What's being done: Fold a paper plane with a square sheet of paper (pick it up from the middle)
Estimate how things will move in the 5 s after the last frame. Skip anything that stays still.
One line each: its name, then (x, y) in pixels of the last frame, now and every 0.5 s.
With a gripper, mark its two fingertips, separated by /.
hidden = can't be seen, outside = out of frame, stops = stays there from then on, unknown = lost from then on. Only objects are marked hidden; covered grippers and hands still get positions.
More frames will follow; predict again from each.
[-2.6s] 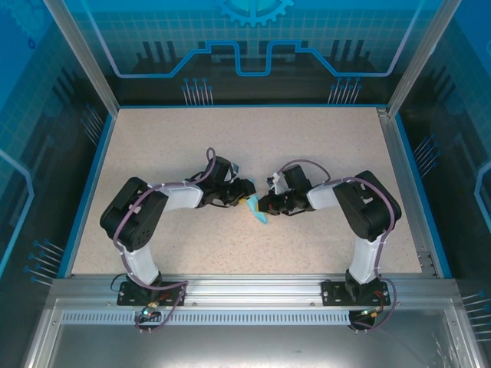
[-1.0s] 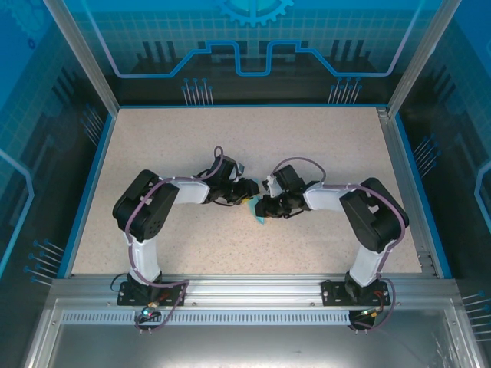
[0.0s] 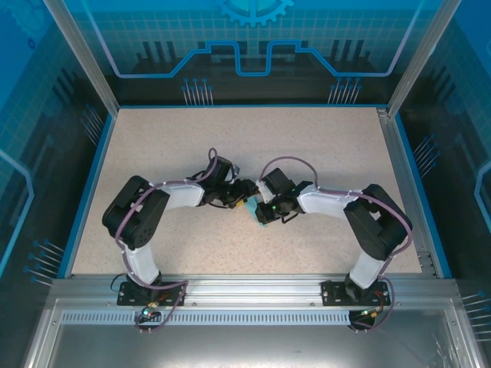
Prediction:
robot's left gripper: (247, 200)/(257, 193) (230, 197)/(247, 183) (226, 201)/(242, 188) (232, 201)/(239, 195) (235, 199)/(237, 197) (235, 199)/(238, 197) (232, 198)/(240, 192) (230, 200)/(240, 193) (229, 205)/(238, 199) (233, 204)/(234, 203) (233, 204)/(234, 203)
robot's right gripper: (259, 217)/(260, 217) (258, 220)/(259, 220) (260, 221)/(261, 219) (258, 221)/(261, 217) (253, 219)/(258, 214) (253, 219)/(256, 216) (251, 222)/(252, 221) (249, 223)/(250, 222) (250, 223)/(252, 222) (252, 227)/(256, 225) (254, 230)/(256, 228)

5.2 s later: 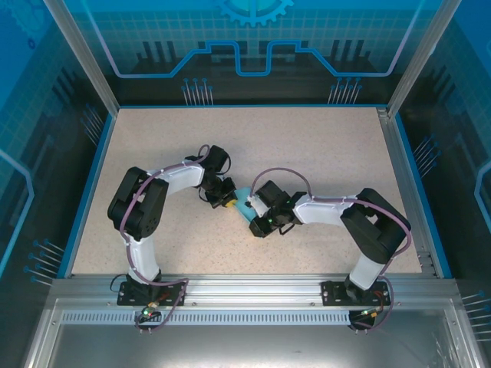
robot's right gripper: (254, 231)/(256, 229) (253, 234)/(256, 231) (258, 237)/(260, 236) (255, 234)/(260, 231) (252, 236)/(255, 234) (252, 235)/(258, 230) (249, 231)/(255, 225) (248, 230)/(256, 223) (244, 223)/(252, 216) (248, 220)/(252, 216) (252, 220)/(252, 220)

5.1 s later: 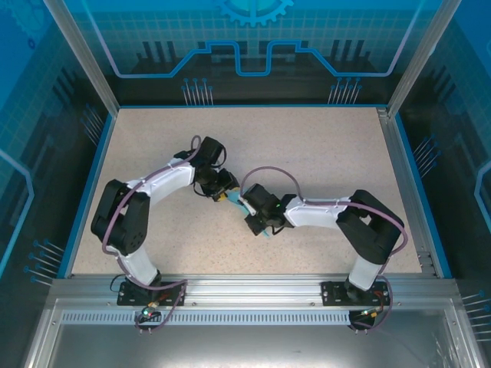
light blue folded paper: (248, 206) (252, 205) (255, 205) (257, 206) stops
robot's left gripper: (226, 196)/(235, 190) (225, 194)/(234, 187) (230, 193)/(236, 189) (242, 197)/(247, 193) (252, 201)/(257, 198) (256, 203)/(261, 200) stops
robot's right gripper: (253, 220)/(253, 220) (257, 219)/(257, 219) (259, 218)/(260, 218) (259, 218)/(260, 218) (259, 217)/(260, 217) (259, 217)/(260, 218) (261, 224)/(263, 224) (259, 224)/(265, 223) (259, 229)/(267, 225) (261, 229)/(267, 225) (262, 218)/(271, 216)

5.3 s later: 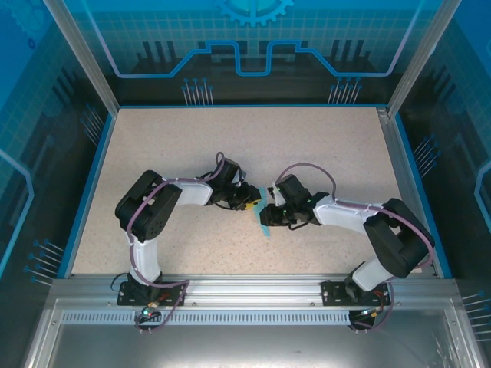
robot's right gripper: (262, 220)/(267, 220) (261, 224)/(262, 224) (261, 227)/(264, 227) (262, 223)/(263, 223) (260, 226)/(261, 226) (260, 228)/(261, 228) (259, 228)/(262, 228) (259, 231)/(261, 231) (260, 234)/(261, 234) (262, 237)/(262, 237) (263, 236)/(267, 237)

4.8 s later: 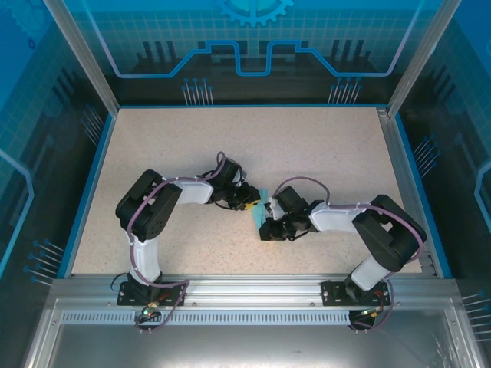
robot's left gripper: (255, 204)/(260, 201) (255, 204)/(260, 201) (255, 204)/(260, 201) (255, 204)/(260, 201) (255, 204)/(260, 201) (255, 204)/(260, 201) (255, 204)/(260, 201) (247, 198)/(254, 193) (247, 204)/(253, 201) (239, 198)/(244, 194) (231, 190)/(236, 186)
robot's right gripper: (261, 238)/(263, 238) (256, 224)/(257, 224) (254, 231)/(255, 231) (255, 234)/(256, 235) (260, 244)/(262, 244) (253, 216)/(255, 216) (256, 222)/(257, 222) stops

